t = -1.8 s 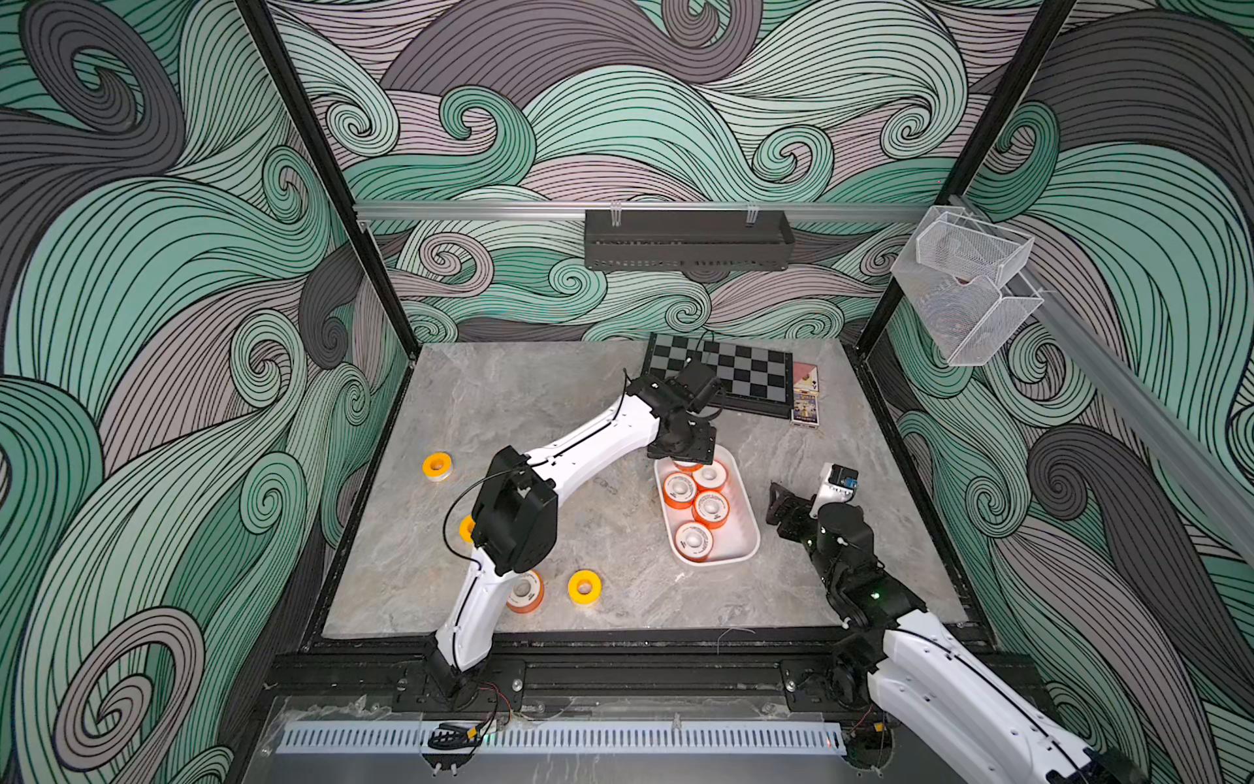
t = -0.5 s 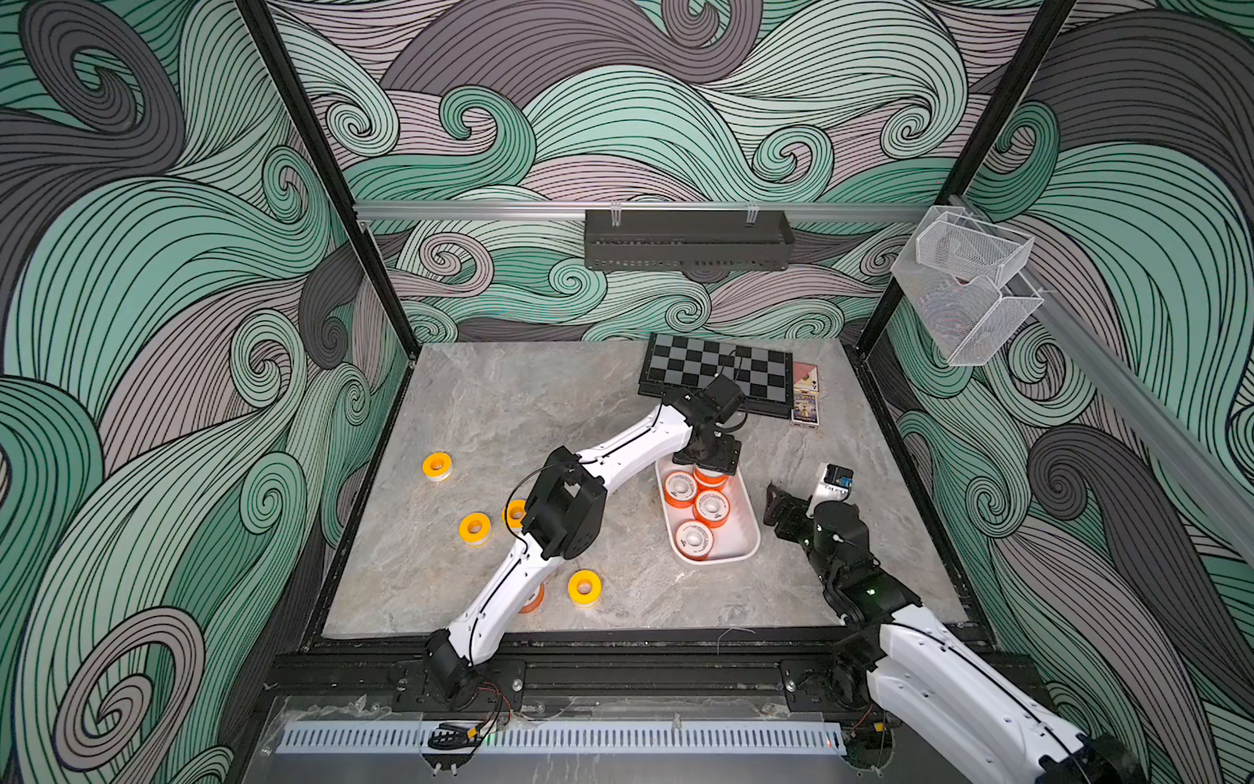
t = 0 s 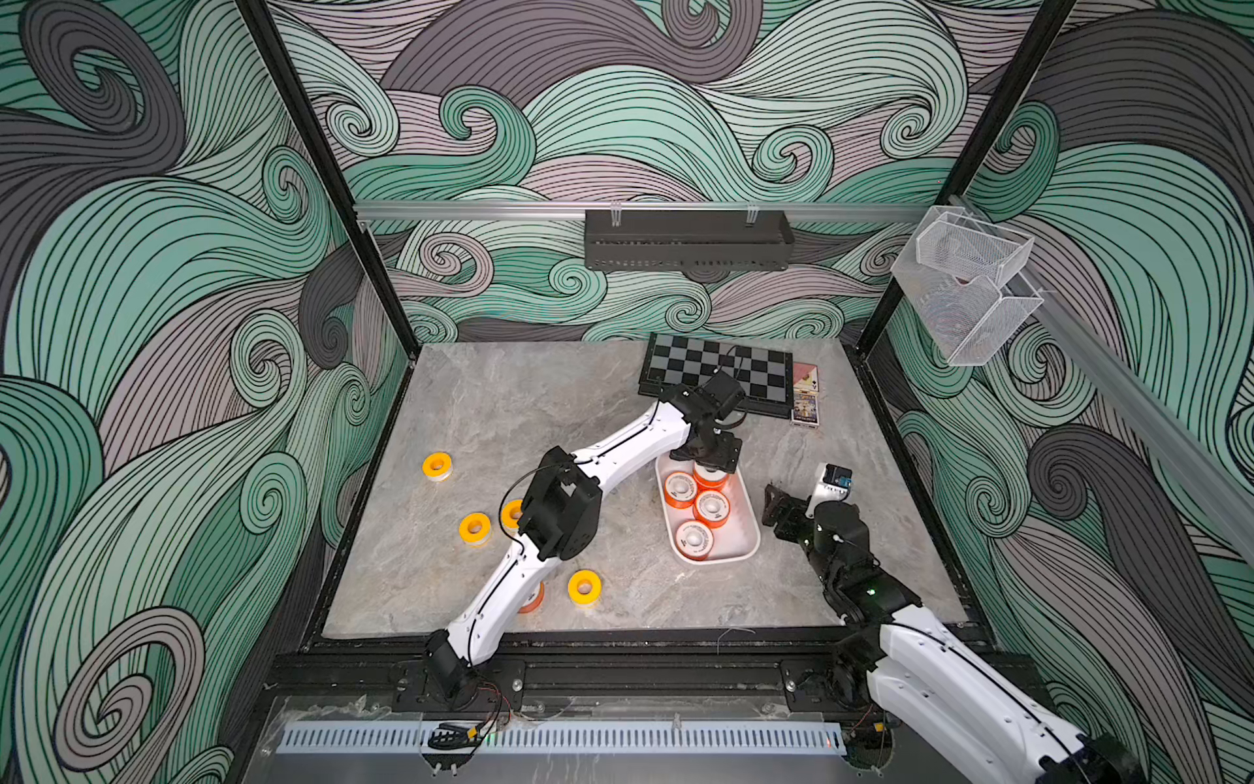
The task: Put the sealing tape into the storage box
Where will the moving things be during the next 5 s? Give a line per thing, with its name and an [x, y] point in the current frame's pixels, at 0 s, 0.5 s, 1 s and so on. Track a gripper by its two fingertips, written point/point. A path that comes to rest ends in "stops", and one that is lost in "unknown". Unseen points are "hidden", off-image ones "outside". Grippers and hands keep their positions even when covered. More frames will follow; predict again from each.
orange and white tape roll: [523, 590] [523, 590] [523, 590] [523, 590] [523, 590] [523, 590] [524, 587] [558, 562] [641, 519] [687, 496] [683, 490]
robot's left gripper: [695, 456]/[734, 465] [597, 433]/[645, 442] [470, 489]/[523, 485] [444, 501]/[502, 492] [448, 501]/[505, 493] [451, 502]/[508, 495] stops
robot's right gripper: [768, 487]/[808, 498] [745, 477]/[783, 477] [626, 519]/[653, 492] [558, 594]/[571, 550] [539, 618]/[542, 567] [520, 619]/[522, 569] [518, 610]/[522, 570] [539, 588]/[545, 548] [634, 523]/[653, 495] [673, 501]/[699, 487] [670, 496]/[698, 485]

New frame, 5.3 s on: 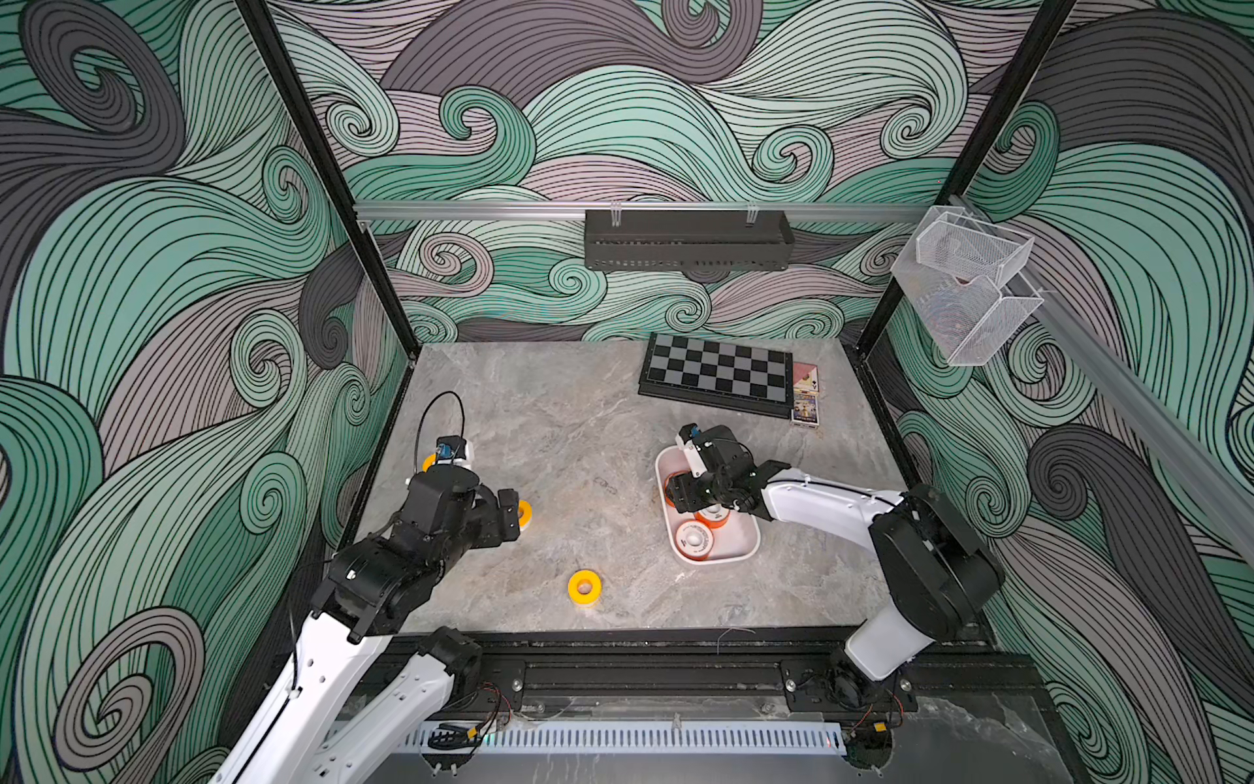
robot's left gripper: [460, 503]/[516, 497] [464, 503]/[519, 498] [464, 503]/[519, 498] [464, 503]/[519, 498] [464, 503]/[519, 498] [465, 503]/[519, 498] [465, 503]/[519, 498] [473, 504]/[527, 500] [508, 500]/[554, 489] [498, 503]/[539, 488] [505, 513]/[543, 499]
robot's right gripper: [669, 491]/[698, 482] [668, 487]/[701, 478] [667, 481]/[703, 472] [678, 480]/[707, 472] [690, 513]/[701, 509] [685, 510]/[695, 507] [680, 498]/[691, 495] [687, 496]/[703, 491] [695, 499]/[716, 492] stops

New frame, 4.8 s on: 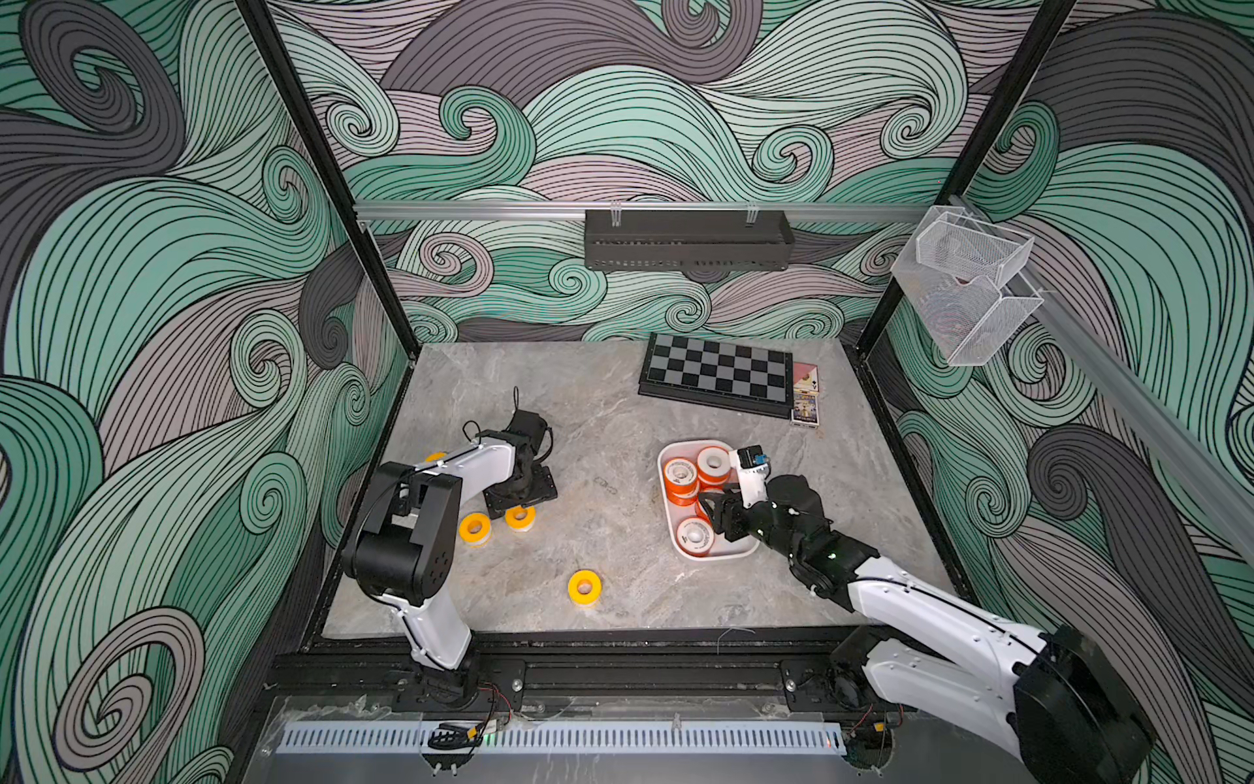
yellow tape roll: [519, 515] [519, 515] [521, 515] hidden [694, 488] [708, 497] [714, 503] [714, 503] [715, 502] hidden [715, 502]
robot's left gripper: [504, 511]/[543, 497] [505, 520]/[541, 506] [510, 527]/[539, 515] [550, 498]/[579, 491] [670, 478]/[700, 482] [704, 494]/[733, 501] [702, 498]/[731, 506] [699, 497]/[733, 508] [637, 453]/[680, 464] [478, 493]/[527, 491] [455, 501]/[505, 496]
robot's right gripper: [699, 495]/[723, 487] [698, 498]/[722, 490] [697, 498]/[722, 490] [718, 485]/[744, 479] [779, 492]/[807, 500] [776, 494]/[804, 503] [775, 493]/[803, 502] [774, 493]/[801, 501] [769, 487]/[798, 494] [689, 467]/[716, 459] [578, 551]/[601, 523]

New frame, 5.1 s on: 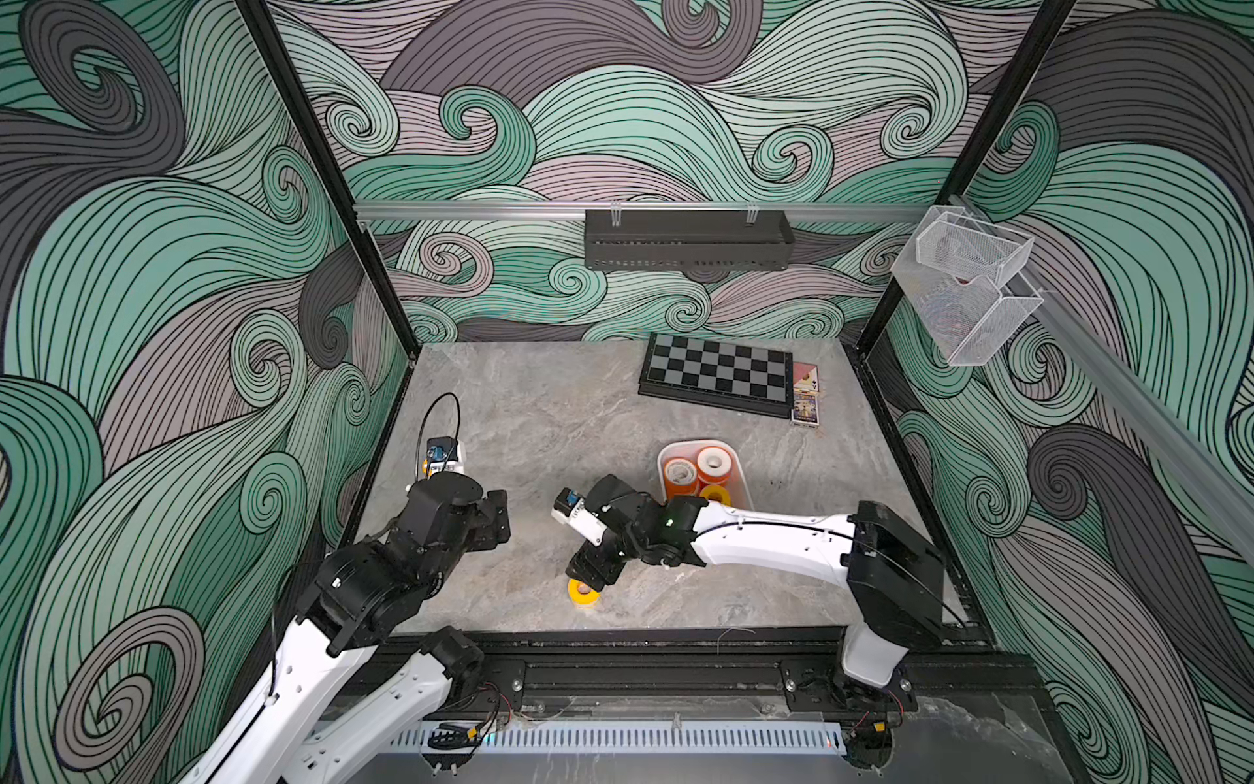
yellow tape roll: [584, 586] hidden hidden hidden [571, 567] [595, 534] [667, 502] [699, 507] [693, 537] stops
robot's right gripper: [569, 573]/[591, 540] [568, 607]/[586, 569] [576, 607]/[593, 570] [578, 599]/[591, 571] [574, 590]/[581, 575] [613, 529]/[622, 518] [700, 485]/[711, 482] [702, 510]/[712, 510] [697, 528]/[707, 529] [685, 538]/[705, 534] [685, 538]/[706, 532]

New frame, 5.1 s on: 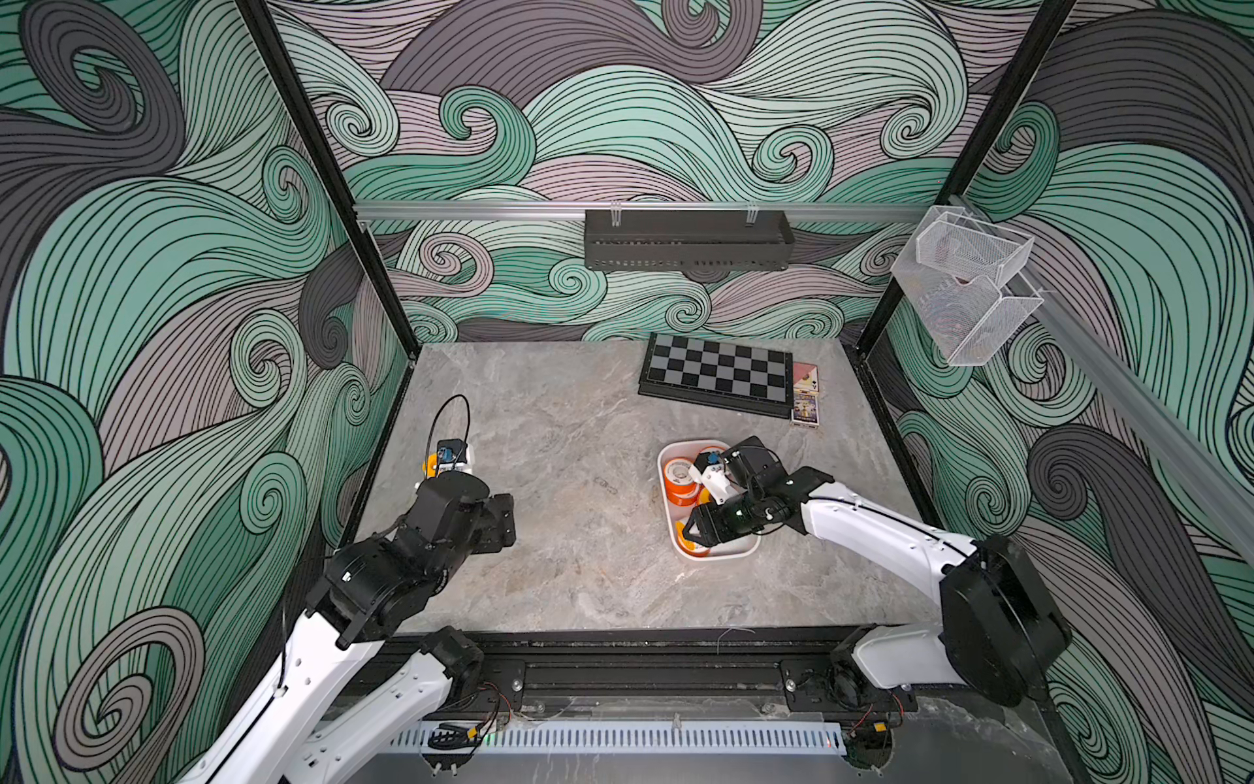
robot's left gripper: [462, 505]/[511, 502] [462, 506]/[511, 502] [462, 506]/[512, 502] [463, 506]/[512, 502] [464, 506]/[513, 502] [461, 510]/[515, 501] [466, 541]/[513, 521] stops
robot's right gripper: [684, 536]/[705, 530] [687, 531]/[701, 527] [696, 519]/[705, 519] [688, 523]/[698, 524] [696, 522]/[714, 522] [708, 506]/[729, 502] stops

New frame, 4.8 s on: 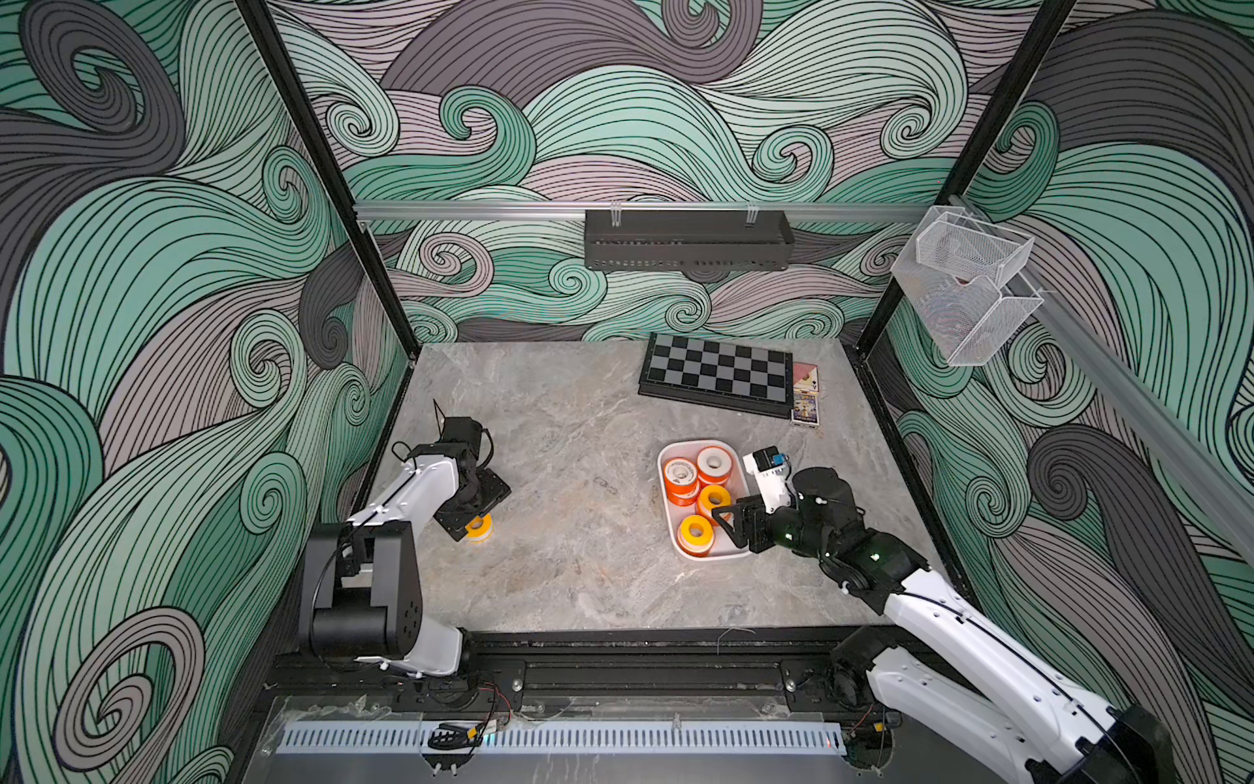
yellow tape roll: [476, 525] [478, 525] [480, 525] [494, 515] [588, 460] [678, 445] [706, 453] [713, 459] stops
robot's left gripper: [466, 531]/[497, 501] [468, 540]/[496, 513] [471, 539]/[494, 516] [483, 532]/[506, 513] [579, 455]/[606, 445] [669, 443]/[698, 441] [694, 453]/[722, 453] [702, 458]/[729, 459] [701, 457]/[733, 458] [700, 450]/[733, 453] [546, 445]/[584, 440]
robot's right gripper: [712, 513]/[736, 504] [712, 513]/[736, 504] [711, 513]/[735, 505] [713, 514]/[737, 506] [741, 520]/[767, 517] [749, 516]/[775, 515] [748, 514]/[774, 513] [747, 514]/[773, 512] [746, 514]/[772, 513] [745, 515]/[772, 513] [719, 507]/[745, 501]

